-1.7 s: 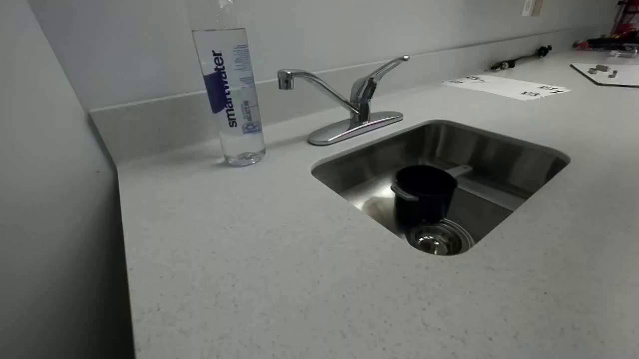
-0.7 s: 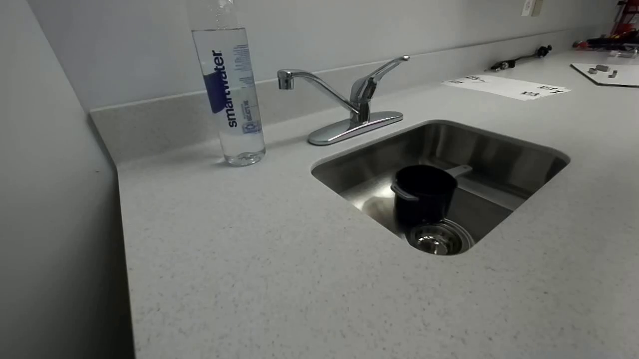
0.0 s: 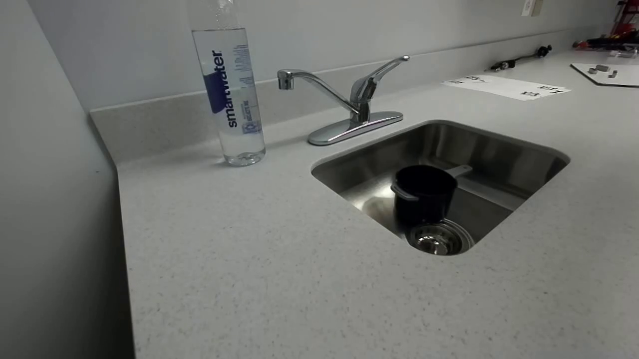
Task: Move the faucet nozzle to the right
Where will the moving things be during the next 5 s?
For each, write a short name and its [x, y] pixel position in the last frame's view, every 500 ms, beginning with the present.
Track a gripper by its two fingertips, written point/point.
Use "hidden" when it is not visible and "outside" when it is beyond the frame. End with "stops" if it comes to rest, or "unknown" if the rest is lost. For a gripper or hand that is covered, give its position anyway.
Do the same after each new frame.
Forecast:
gripper: outside outside outside outside outside outside outside outside outside outside [536, 3]/outside

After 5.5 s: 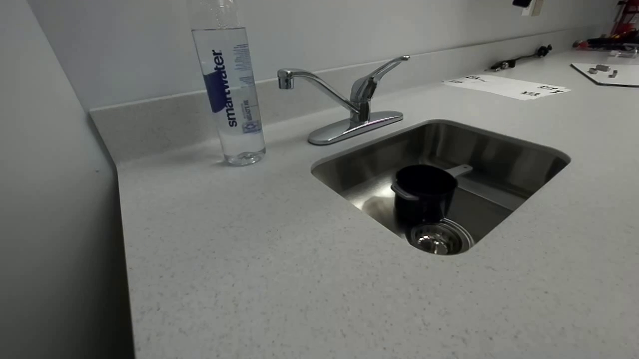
gripper: [521, 6]/outside [521, 7]/outside [492, 5]/outside [423, 17]/[407, 11] [373, 21]/[348, 14] [368, 20]/[342, 13] [367, 23]/[341, 16] [348, 38]/[321, 32] [322, 45]/[292, 40] [298, 64]/[285, 63] [281, 80]/[281, 80]

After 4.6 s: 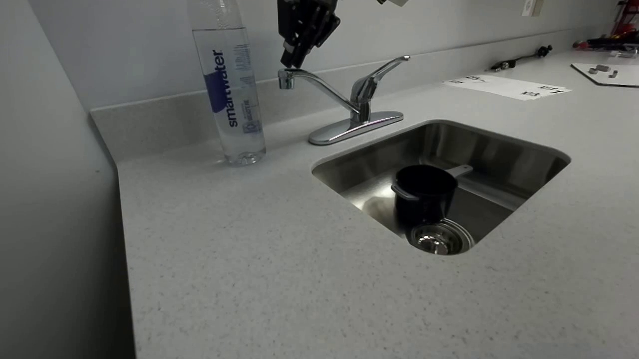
chrome faucet spout: [318, 87] [318, 87] [319, 87] [326, 89] [346, 91] [369, 91] [395, 86] [413, 83] [420, 80] stops
gripper: [294, 66]/[285, 66] [280, 85]/[280, 85] [276, 90]/[276, 90] [291, 89]/[290, 89] [322, 97]/[322, 97] [349, 101]/[348, 101] [384, 90]/[384, 90] [405, 89]/[405, 89] [417, 87]/[417, 87] [436, 82]/[435, 82] [445, 79]/[444, 79]

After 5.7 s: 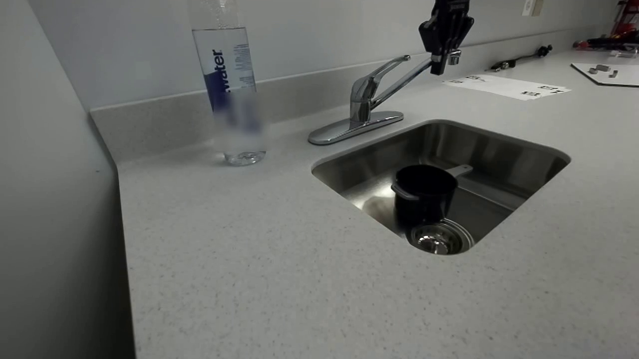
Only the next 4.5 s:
chrome faucet spout: [416, 74] [403, 74] [395, 73] [391, 72] stops
gripper: [437, 75]/[437, 75] [426, 77]/[425, 77] [419, 71]/[418, 71] [412, 53]/[412, 53] [396, 24]/[396, 24] [378, 3]/[378, 3] outside outside outside outside

